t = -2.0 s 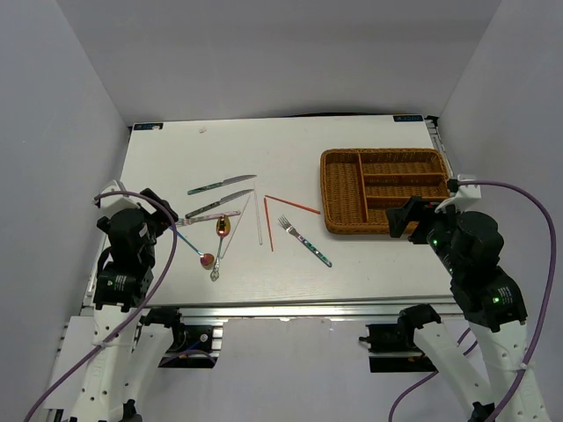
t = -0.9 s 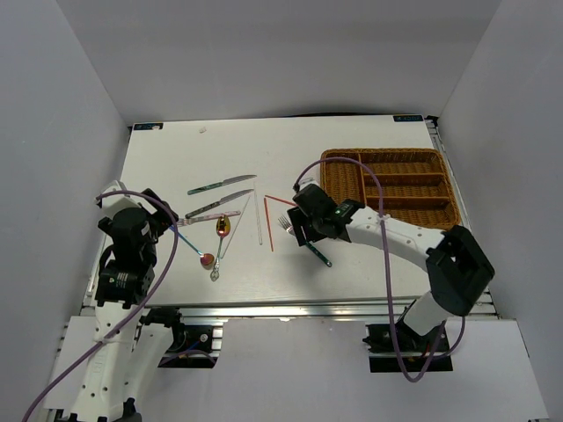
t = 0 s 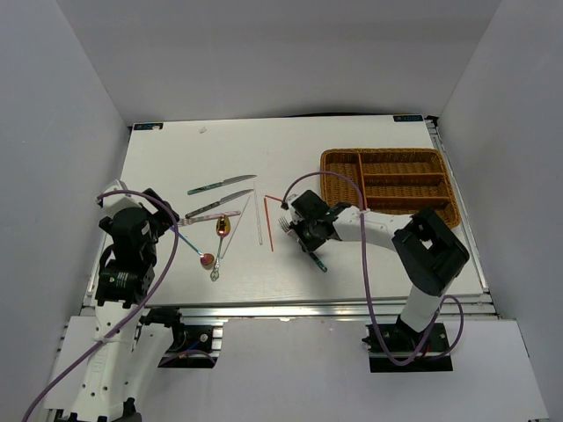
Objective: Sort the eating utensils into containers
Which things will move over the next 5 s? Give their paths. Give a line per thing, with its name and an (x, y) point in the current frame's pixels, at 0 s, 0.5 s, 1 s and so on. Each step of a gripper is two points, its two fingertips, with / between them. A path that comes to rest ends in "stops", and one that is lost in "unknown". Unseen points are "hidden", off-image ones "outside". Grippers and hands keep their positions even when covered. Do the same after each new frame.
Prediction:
green-handled fork: (303, 244) (327, 196) (341, 191) stops
pink-handled fork: (208, 218) (208, 218) (208, 218) (208, 218) (208, 218) (208, 218) (208, 218) (209, 215) (213, 199) (232, 183) (307, 176)
robot's left gripper: (138, 220)/(166, 203) (140, 220)/(168, 203) (143, 220)/(171, 204) (153, 222)/(180, 206) (183, 215)/(198, 197) (200, 223)/(209, 207) (206, 223)/(212, 212) (210, 215)/(212, 212) (212, 212)/(213, 209) (235, 179)/(237, 177) (329, 172)/(332, 172)
robot's right gripper: (305, 248)/(305, 248) (317, 197)/(319, 197) (343, 184)/(348, 184) (340, 175)/(356, 174) (342, 199)/(360, 198) (340, 201)/(357, 200) (336, 202)/(353, 200) (336, 204)/(352, 202) (336, 205)/(352, 203) (345, 192)/(366, 191) (374, 173)/(404, 177)

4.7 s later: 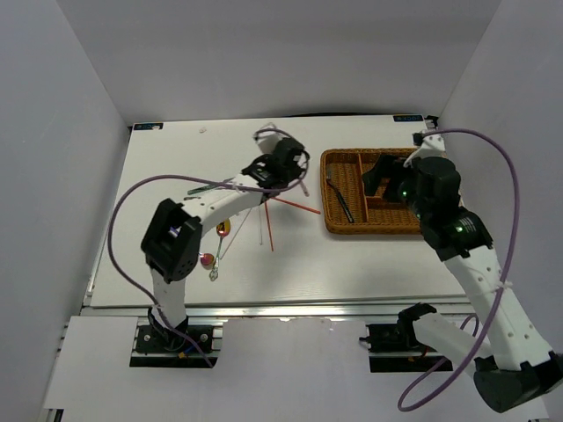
pink-handled fork: (290, 169) (322, 183) (348, 195) stops
orange chopstick: (293, 204) (293, 204) (293, 204) (293, 204) (293, 204) (293, 204) (292, 205) (305, 182) (366, 158) (411, 162) (402, 168)
robot's left gripper: (291, 167)/(294, 166) (340, 177)/(343, 176) (326, 180)/(350, 176) (207, 173)/(237, 162) (159, 223)/(191, 212) (164, 221)/(196, 211) stops
robot's right gripper: (364, 174)/(393, 177) (374, 179)/(404, 182) (368, 184)/(398, 187) (325, 201)/(350, 196) (294, 196)/(311, 185) (298, 215)/(307, 206) (301, 211)/(301, 211) (295, 202)/(295, 202) (385, 165)/(385, 165) (401, 162)/(401, 162) (393, 150)/(394, 165)

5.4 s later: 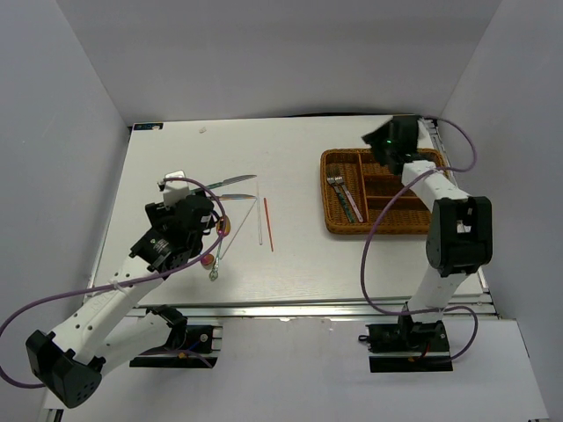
orange chopstick: (268, 224) (268, 224) (269, 224) (276, 223) (306, 201) (355, 170) (393, 164) (393, 166) (391, 171) stops
robot's left gripper: (166, 220)/(198, 211) (156, 220)/(188, 207) (156, 220)/(188, 207) (156, 220)/(187, 207) (155, 220)/(187, 207) (157, 220)/(188, 207) (159, 219)/(191, 207) (160, 219)/(192, 208) (159, 219)/(191, 208) (155, 219)/(187, 206) (153, 220)/(185, 206)
robot's right gripper: (363, 138)/(372, 150) (260, 190)/(273, 188) (265, 207)/(271, 206) (272, 207)/(272, 207) (288, 197)/(288, 197) (393, 154)/(393, 154) (410, 162)/(410, 162) (414, 149)/(414, 158) (376, 128)/(388, 147) (255, 192)/(278, 189) (257, 221)/(267, 218)

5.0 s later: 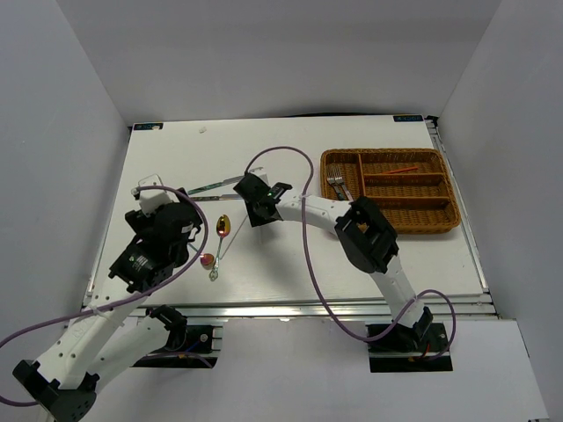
white chopstick: (259, 213) (278, 214) (305, 204) (358, 157) (394, 150) (398, 159) (396, 166) stops
white chopstick: (238, 229) (238, 229) (238, 229) (238, 229) (238, 229) (238, 229) (238, 229) (238, 229) (238, 229) (239, 229) (252, 228)
robot's left gripper: (153, 220)/(185, 206) (151, 220)/(183, 205) (152, 220)/(184, 205) (152, 220)/(184, 205) (155, 219)/(186, 206) (157, 219)/(188, 207) (195, 217)/(226, 213) (236, 218)/(257, 221) (227, 238)/(247, 241) (231, 242)/(247, 243) (248, 242)/(248, 242)
robot's right gripper: (257, 221)/(267, 219) (274, 223)/(274, 223) (299, 211)/(299, 211) (361, 166)/(361, 166) (389, 157)/(389, 157) (389, 153)/(390, 160) (388, 131)/(392, 142) (341, 164)/(356, 169) (330, 180)/(349, 183) stops

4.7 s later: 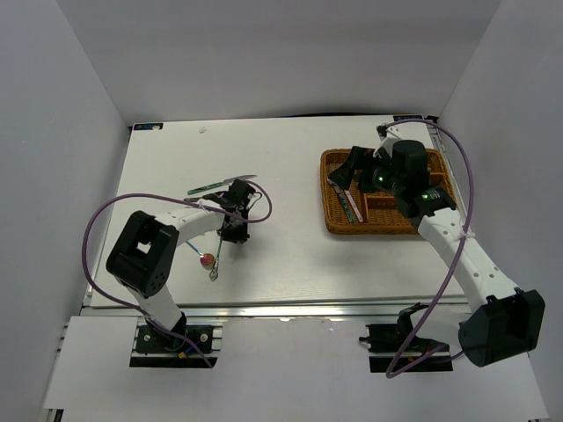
white chopstick: (240, 229) (264, 228) (273, 237) (283, 230) (290, 227) (350, 171) (398, 151) (396, 168) stops
robot's left gripper: (237, 242)/(243, 242) (260, 240)/(260, 240) (273, 248)/(273, 248) (282, 240)/(282, 240) (291, 236)/(291, 236) (236, 209)/(267, 208) (219, 219)/(251, 219) (221, 219)/(252, 220) (191, 198)/(220, 186) (178, 200)/(197, 180) (192, 204)/(206, 186)
robot's right gripper: (330, 175)/(352, 176) (330, 185)/(349, 187) (315, 209)/(331, 215) (292, 212)/(308, 219) (285, 218)/(285, 218) (346, 168)/(346, 168) (404, 151)/(404, 151) (400, 147)/(403, 166) (401, 122)/(413, 145) (348, 180)/(373, 186) (341, 202)/(366, 204)

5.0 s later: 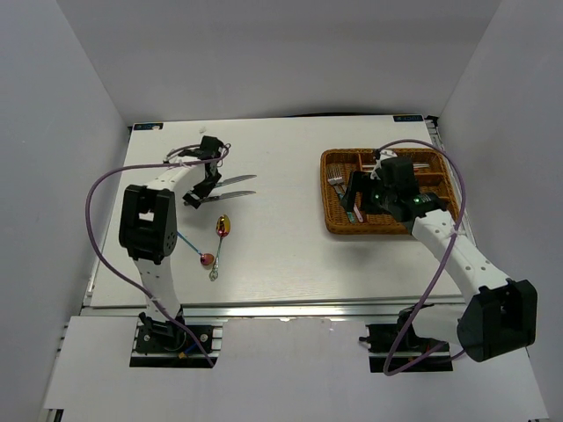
dark-handled knife: (220, 197) (219, 202) (220, 209) (220, 202) (274, 194) (314, 199) (326, 197) (375, 194) (397, 187) (402, 183) (400, 184)
robot's left gripper: (193, 205)/(207, 187) (199, 207)/(206, 196) (202, 206)/(204, 203) (200, 200)/(202, 197) (257, 174)/(260, 172) (314, 178)/(317, 177) (323, 176)/(326, 175) (280, 151)/(307, 138) (236, 167)/(264, 154) (224, 181)/(252, 171) (225, 185)/(253, 175)
robot's right gripper: (341, 203)/(366, 204) (341, 203)/(365, 203) (341, 201)/(366, 201) (338, 201)/(362, 201) (319, 193)/(337, 190) (315, 196)/(332, 197) (321, 195)/(321, 195) (364, 188)/(364, 188) (416, 190)/(416, 190) (418, 174)/(418, 175) (411, 178)/(411, 179)

